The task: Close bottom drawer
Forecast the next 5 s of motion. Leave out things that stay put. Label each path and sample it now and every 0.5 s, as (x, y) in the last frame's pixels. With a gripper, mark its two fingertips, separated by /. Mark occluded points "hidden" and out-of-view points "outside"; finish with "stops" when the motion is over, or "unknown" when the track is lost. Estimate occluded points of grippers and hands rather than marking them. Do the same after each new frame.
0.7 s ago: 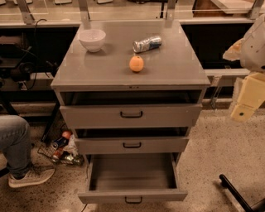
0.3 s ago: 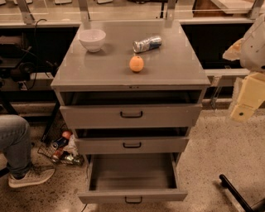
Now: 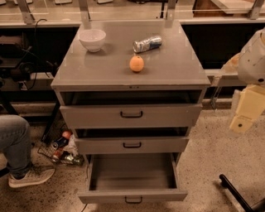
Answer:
robot gripper with yellow fingers: (233, 133)/(222, 70) (218, 182)/(217, 119) (214, 205)/(217, 139) (207, 210)/(214, 152) (186, 210)/(200, 176) (174, 210)/(190, 182) (171, 210)/(188, 187) (173, 210)/(190, 192) (175, 210)/(192, 197) (176, 210)/(190, 200) (177, 210)/(190, 200)

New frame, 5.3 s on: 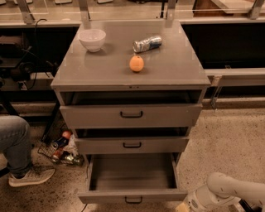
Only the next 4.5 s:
grey drawer with black handle: (132, 178) (132, 178) (132, 178) (132, 175) (132, 173) (132, 171) (132, 169) (132, 165) (131, 159) (132, 157)
robot gripper with yellow fingers: (176, 210)/(188, 201) (175, 209)/(185, 202) (171, 205)/(179, 200) (168, 199)/(175, 195) (166, 194)/(173, 191) (166, 191)/(173, 188) (164, 187)/(171, 185) (162, 181)/(169, 178) (160, 169)/(167, 167) (161, 167)/(167, 165)

